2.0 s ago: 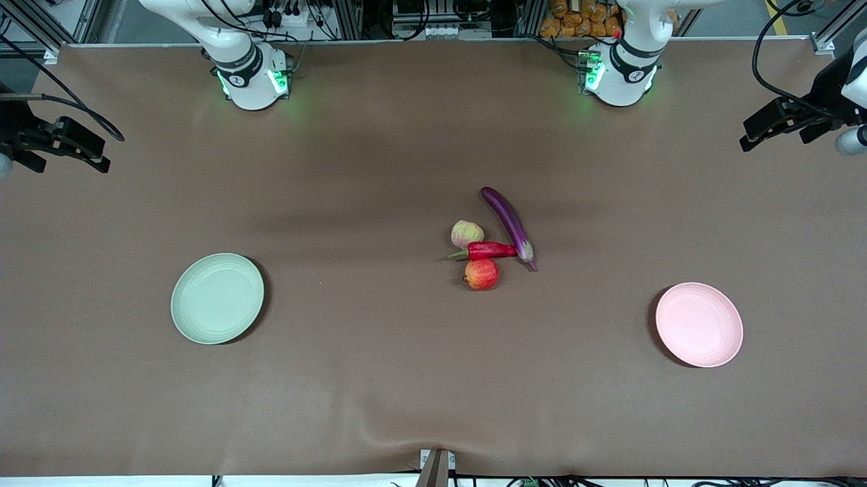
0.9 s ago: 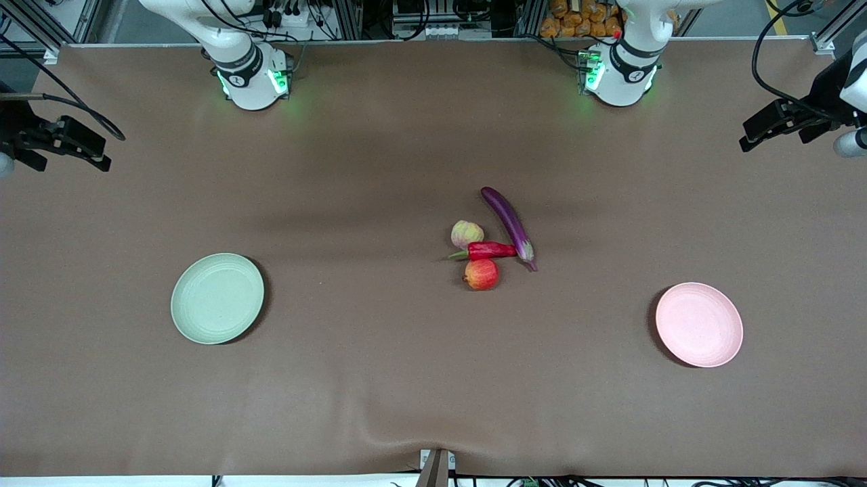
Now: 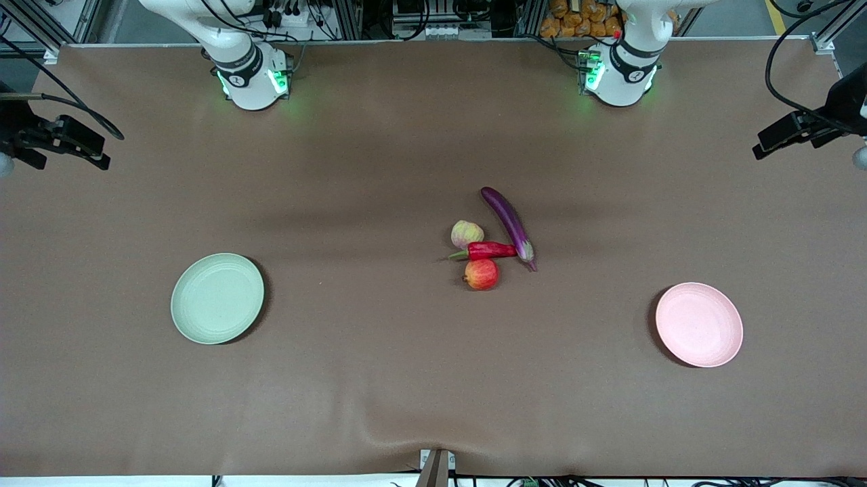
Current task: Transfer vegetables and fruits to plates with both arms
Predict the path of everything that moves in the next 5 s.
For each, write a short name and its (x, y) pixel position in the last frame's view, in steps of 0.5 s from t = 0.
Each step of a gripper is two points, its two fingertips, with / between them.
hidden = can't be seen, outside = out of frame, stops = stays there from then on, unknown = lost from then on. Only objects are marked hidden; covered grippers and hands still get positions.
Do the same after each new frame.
robot's left gripper: (757, 155)/(809, 144) (754, 158)/(806, 147) (753, 162)/(803, 149) (694, 221)/(734, 199) (609, 255)/(640, 226) (544, 265)/(559, 229) (517, 261)/(520, 226) (514, 263)/(511, 229) (502, 256)/(500, 231) (502, 257)/(501, 247) (519, 258)/(518, 247)
robot's right gripper: (47, 164)/(106, 165) (45, 164)/(104, 164) (45, 164)/(104, 164) (47, 164)/(106, 164) (48, 165)/(107, 165) (53, 169)/(110, 169) (52, 171)/(109, 172) (51, 174)/(107, 176) (53, 178)/(109, 180) (56, 177)/(111, 179) (109, 183)/(157, 185)

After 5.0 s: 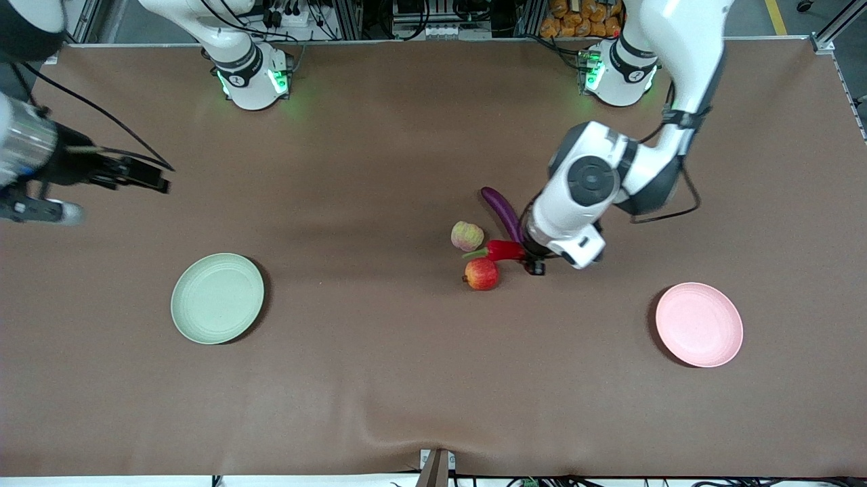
red chili pepper: (500, 250) (601, 273) (686, 280) (707, 298) (714, 305) stops
yellow-green peach: (467, 235) (467, 235) (467, 235) (467, 235) (467, 235) (463, 237) (442, 244) (352, 260) (250, 277) (209, 283) (211, 282)
purple eggplant: (509, 226) (509, 226) (509, 226) (509, 226) (509, 226) (509, 226) (509, 226) (509, 226) (509, 226) (524, 239) (550, 261)
robot's left gripper: (523, 260)/(522, 249) (618, 290)/(620, 279) (701, 301)/(707, 293) (715, 322)/(722, 315) (723, 326)/(732, 321) (721, 329)/(745, 315) (662, 301)/(695, 280) (552, 258)/(584, 237) (502, 230)/(529, 211) (507, 241)/(529, 223) (516, 259)/(525, 251)
robot's right gripper: (117, 184)/(164, 187) (242, 221)/(282, 235) (364, 241)/(393, 265) (412, 235)/(436, 260) (445, 230)/(469, 254) (455, 220)/(479, 242) (441, 230)/(460, 250) (338, 253)/(364, 271) (217, 273)/(249, 282) (192, 277)/(221, 281) (183, 270)/(218, 275)

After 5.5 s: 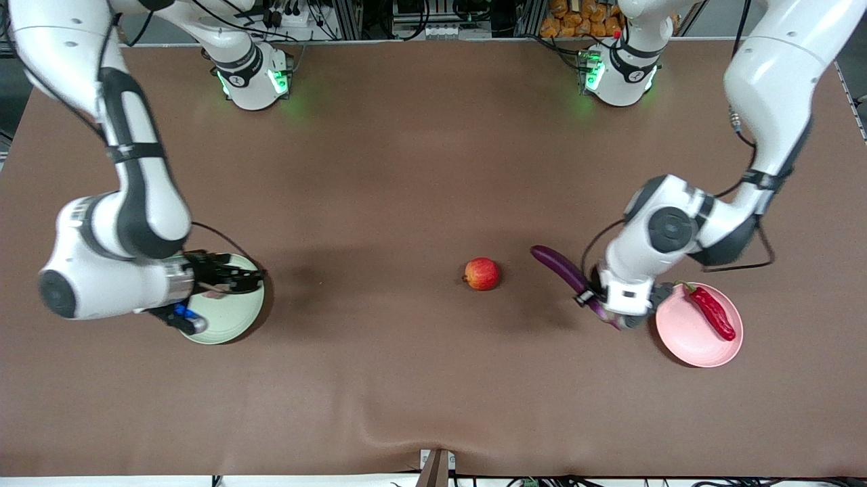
purple eggplant: (574, 283) (649, 299) (707, 313) stops
red pomegranate: (481, 275) (481, 275) (481, 275) (481, 275) (478, 275) (464, 277) (391, 275) (270, 286) (238, 299) stops
robot's left gripper: (582, 300)/(592, 292) (678, 323)/(690, 317) (710, 330)/(722, 324) (704, 335)/(715, 329) (705, 345)/(732, 328) (749, 330)/(787, 314) (744, 272)/(797, 258) (744, 215)/(802, 206) (745, 183)/(798, 176) (753, 154)/(808, 147) (742, 151)/(799, 145)
robot's right gripper: (232, 258)/(264, 273) (358, 252)/(383, 280) (436, 261)/(453, 292) (463, 261)/(479, 289) (474, 262)/(488, 286) (466, 265)/(479, 286) (376, 266)/(396, 287) (248, 279)/(275, 293) (217, 298)/(241, 309) (206, 288)/(240, 302) (175, 284)/(213, 297)

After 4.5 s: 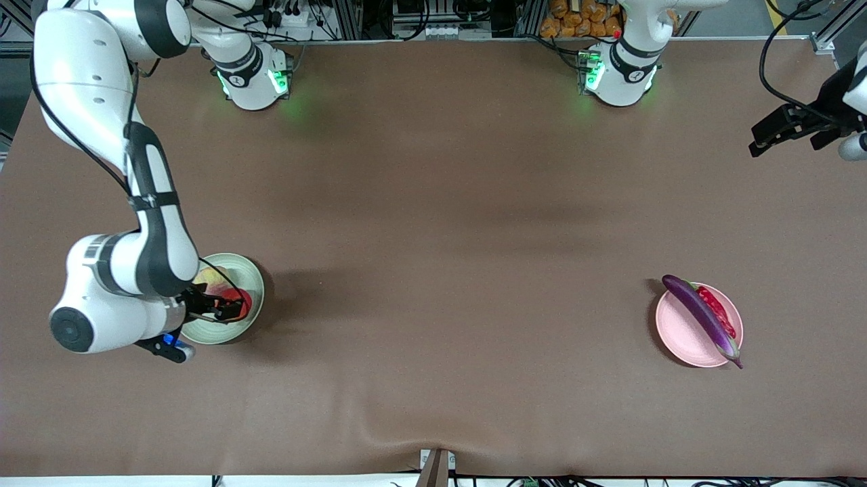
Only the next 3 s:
robot's left gripper: (753, 154)/(808, 147) (742, 151)/(799, 145) (726, 149)/(782, 146) (723, 147)/(780, 143) (724, 146)/(781, 142) (729, 144)/(786, 140) (733, 138)/(791, 133)
robot's right gripper: (206, 288)/(240, 302) (174, 284)/(212, 297) (111, 246)/(157, 257) (74, 211)/(129, 215) (59, 174)/(118, 170) (52, 172)/(113, 168) (52, 170)/(112, 166)

